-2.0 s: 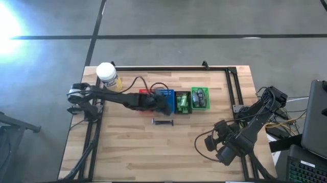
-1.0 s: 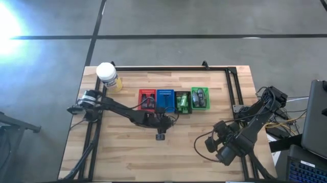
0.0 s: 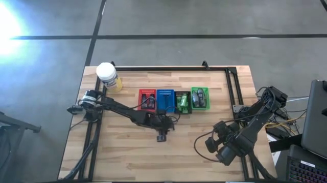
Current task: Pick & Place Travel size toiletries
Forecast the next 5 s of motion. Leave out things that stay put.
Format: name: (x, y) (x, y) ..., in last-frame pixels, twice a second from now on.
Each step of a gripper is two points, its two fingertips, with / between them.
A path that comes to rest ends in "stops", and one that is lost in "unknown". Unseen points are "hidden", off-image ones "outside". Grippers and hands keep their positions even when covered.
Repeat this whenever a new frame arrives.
dark disposable razor: (166, 126) hidden hidden hidden hidden (163, 102) (163, 102) (163, 102) (163, 102) hidden (163, 102)
dark disposable razor: hidden hidden hidden (160, 121) (160, 121) (160, 121) (160, 121) (160, 122) (160, 122) (158, 112) (162, 101)
robot's left gripper: (171, 124)/(172, 130) (169, 126)/(169, 131) (172, 127)/(172, 128) (167, 97)/(168, 97) (165, 98)/(168, 98) (172, 122)/(172, 127) (164, 121)/(163, 127) (163, 120)/(163, 126) (163, 124)/(163, 125) (171, 125)/(172, 126) (169, 96)/(170, 96)

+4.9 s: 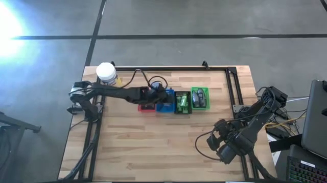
robot's left gripper: (170, 96)/(170, 96) (166, 96)/(169, 96) (167, 102)/(169, 106) (146, 100)/(146, 106) (135, 99)/(133, 104) (115, 98)/(112, 103) (114, 99)/(112, 104) stops
robot's right gripper: (212, 134)/(222, 126) (211, 134)/(222, 126) (213, 130)/(219, 119) (217, 119)/(217, 111) (202, 126)/(199, 120) (213, 115)/(208, 109) (220, 120)/(213, 115) (229, 128)/(219, 117) (227, 130)/(216, 119) (222, 126)/(215, 114) (210, 121)/(207, 108)

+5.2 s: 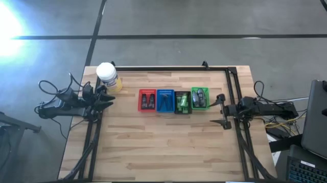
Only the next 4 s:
robot's left gripper: (116, 98)/(114, 103) (116, 98)/(114, 103) (117, 99)/(115, 103) (125, 97)/(125, 102) (127, 98)/(127, 103) stops

